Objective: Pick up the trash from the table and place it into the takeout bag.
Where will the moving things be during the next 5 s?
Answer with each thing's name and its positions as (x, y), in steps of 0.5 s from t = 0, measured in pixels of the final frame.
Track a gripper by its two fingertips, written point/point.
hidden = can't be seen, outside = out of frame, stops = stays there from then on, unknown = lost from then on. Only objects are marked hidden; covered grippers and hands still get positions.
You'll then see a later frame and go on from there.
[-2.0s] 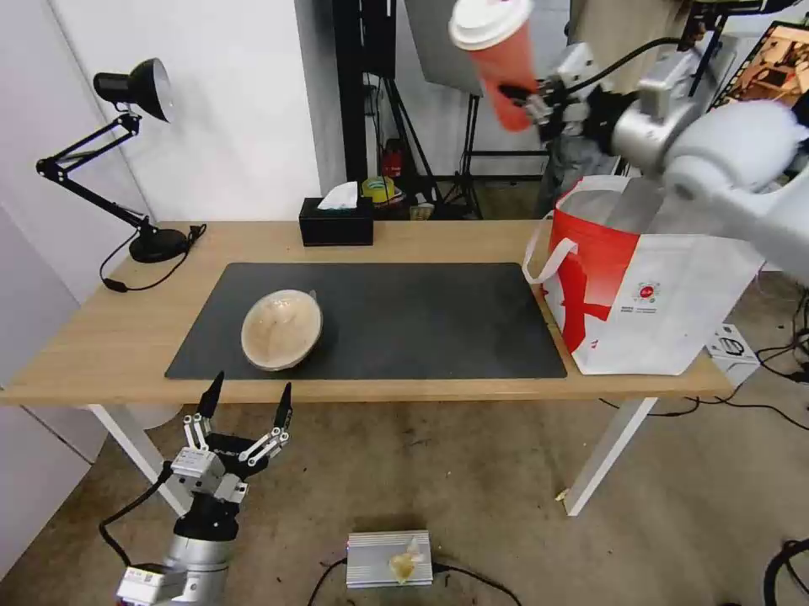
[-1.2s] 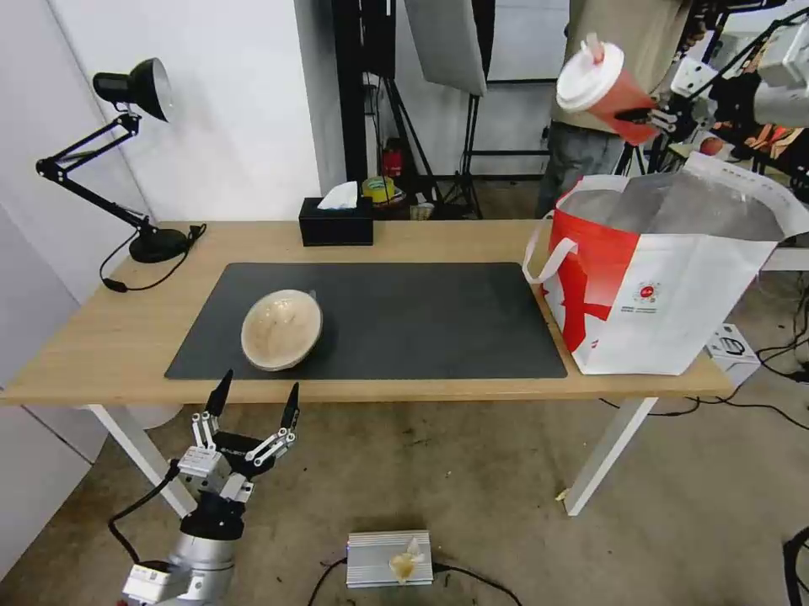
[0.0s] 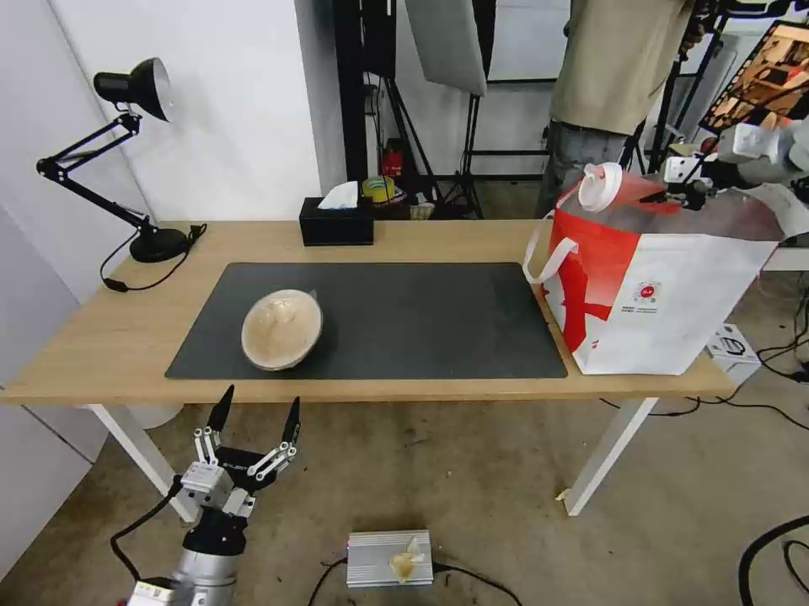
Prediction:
red paper cup with white lid: (624, 191) (636, 198) (633, 191) (635, 215) hidden hidden hidden hidden hidden hidden hidden
robot's left gripper: (231, 390)/(298, 402) (232, 394)/(298, 405) (231, 395)/(297, 406) (232, 394)/(298, 406) (231, 390)/(297, 403) (223, 373)/(292, 385) (216, 337)/(289, 348) (212, 329)/(287, 341) (170, 334)/(251, 339) (166, 338)/(247, 342) (161, 339)/(244, 344)
robot's right gripper: (647, 197)/(647, 198) (658, 204)/(658, 205) (657, 195)/(657, 197) (659, 181)/(655, 212) (665, 165)/(657, 217) (637, 164)/(619, 215) (643, 136)/(596, 178) (646, 85)/(577, 123) (583, 124)/(514, 150) (560, 215)/(499, 240) (576, 242)/(511, 263)

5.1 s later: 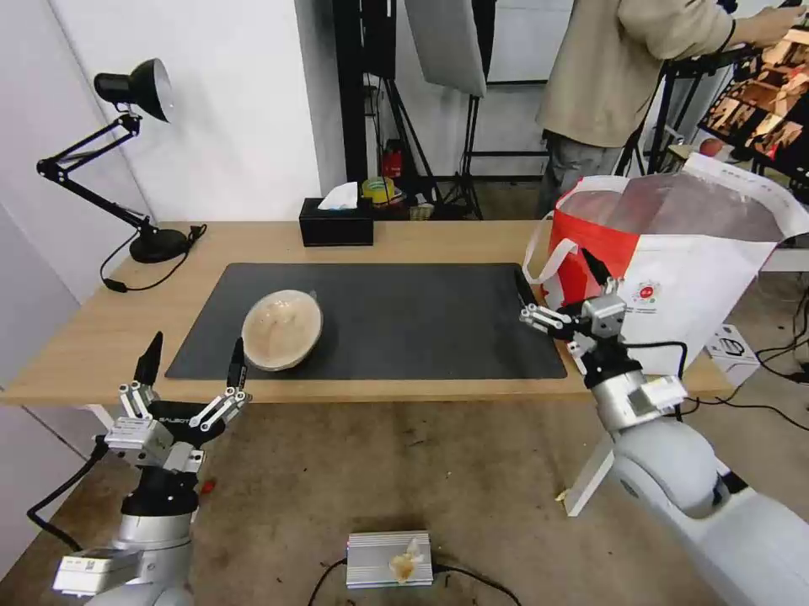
robot's left gripper: (159, 339)/(242, 344) (159, 345)/(241, 348) (161, 347)/(244, 351) (168, 355)/(251, 360) (171, 356)/(254, 361) (177, 361)/(259, 367) (182, 362)/(263, 369) (195, 353)/(272, 365) (216, 317)/(286, 337) (239, 308)/(300, 335) (275, 319)/(325, 355)
robot's right gripper: (580, 246)/(514, 268) (617, 282)/(543, 300) (624, 306)/(547, 324) (576, 340)/(506, 362) (569, 343)/(501, 365) (557, 341)/(490, 365) stops

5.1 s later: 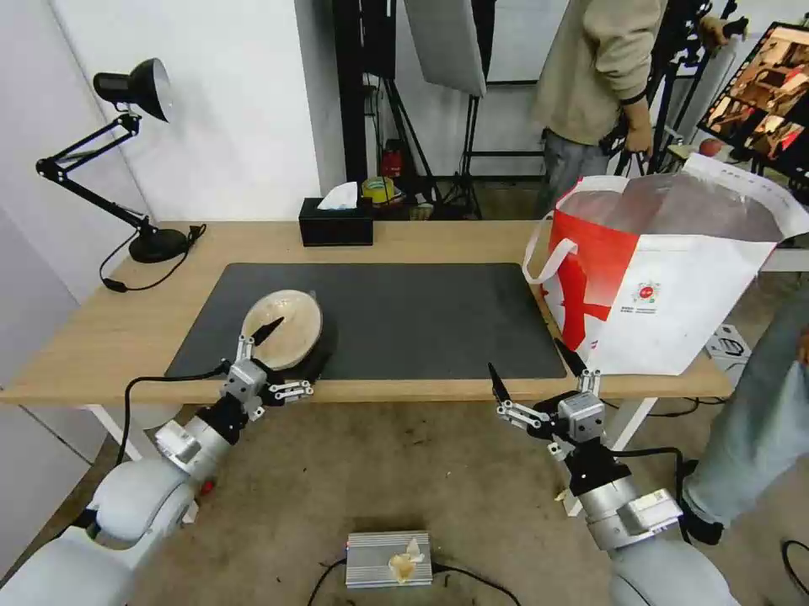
robot's left gripper: (281, 320)/(329, 357) (286, 316)/(329, 354) (272, 318)/(313, 355) (267, 331)/(305, 370) (261, 341)/(299, 379) (260, 342)/(296, 380) (262, 342)/(295, 380) (266, 340)/(298, 378) (265, 338)/(296, 373) (277, 345)/(290, 360) (286, 351)/(287, 352)

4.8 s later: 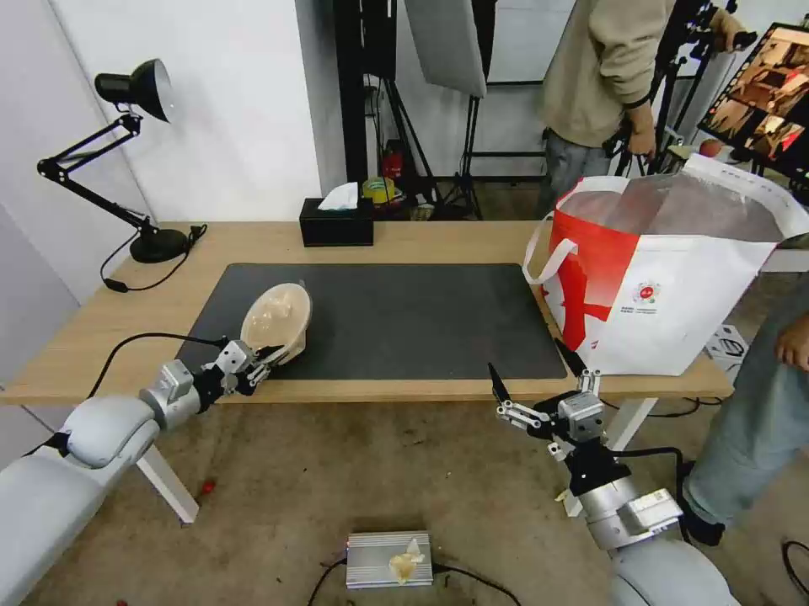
beige takeout bowl: (277, 326) (274, 326) (280, 292) (291, 247) (307, 178) (350, 149) (402, 144) (450, 140) (497, 136) (547, 136) (562, 130)
robot's left gripper: (283, 349)/(286, 353) (283, 347)/(283, 348) (281, 324)/(282, 325) (303, 276)/(304, 277) (314, 205)/(315, 206) (359, 176)/(360, 177) (412, 170)/(413, 171) (458, 173)/(458, 174) (509, 170)/(510, 171) (553, 170)/(554, 171) (563, 163)/(564, 164)

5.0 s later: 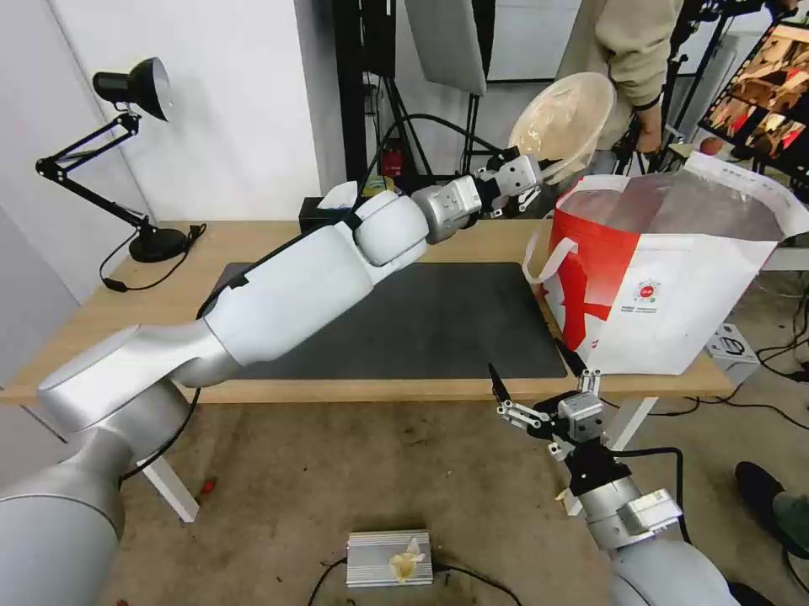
beige takeout bowl: (562, 130) (578, 129) (594, 131) (599, 132) (601, 117) (629, 107) (663, 116) (665, 128) (654, 139) (639, 164) (626, 186)
robot's left gripper: (563, 163)/(564, 164) (576, 160)/(576, 161) (592, 164)/(592, 166) (596, 169)/(597, 170) (593, 145)/(593, 146) (614, 145)/(614, 147) (661, 157)/(661, 158) (651, 165)/(651, 166) (639, 176)/(639, 177) (615, 204)/(615, 205) (611, 218)/(610, 219)

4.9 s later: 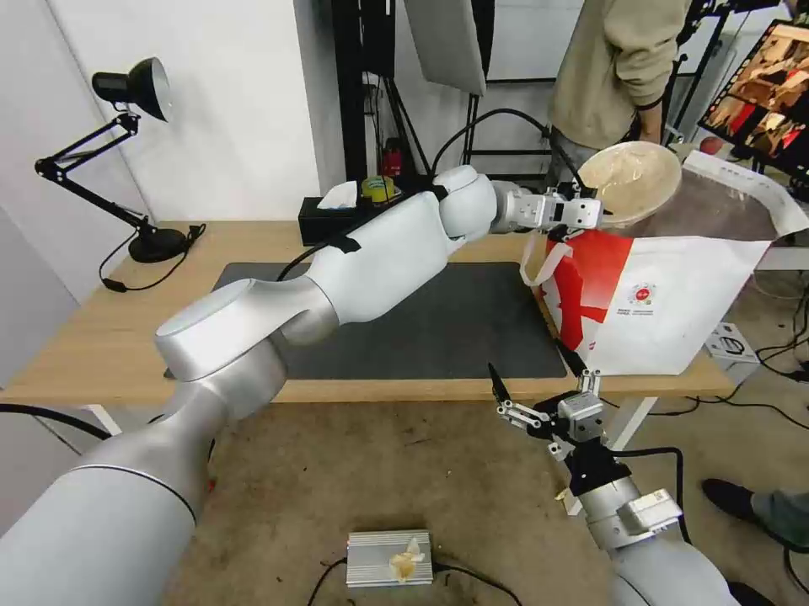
beige takeout bowl: (627, 184) (622, 194) (620, 202) (619, 207) (621, 211) (623, 208) (632, 208) (640, 208) hidden hidden hidden
robot's left gripper: (611, 215)/(611, 216) (607, 222)/(607, 224) (611, 209)/(606, 227) (626, 176)/(615, 230) (629, 169)/(615, 236) (640, 154)/(624, 223) (654, 130)/(634, 203) (668, 144)/(653, 218) (675, 145)/(667, 220) (683, 94)/(687, 174) (650, 18)/(698, 81)

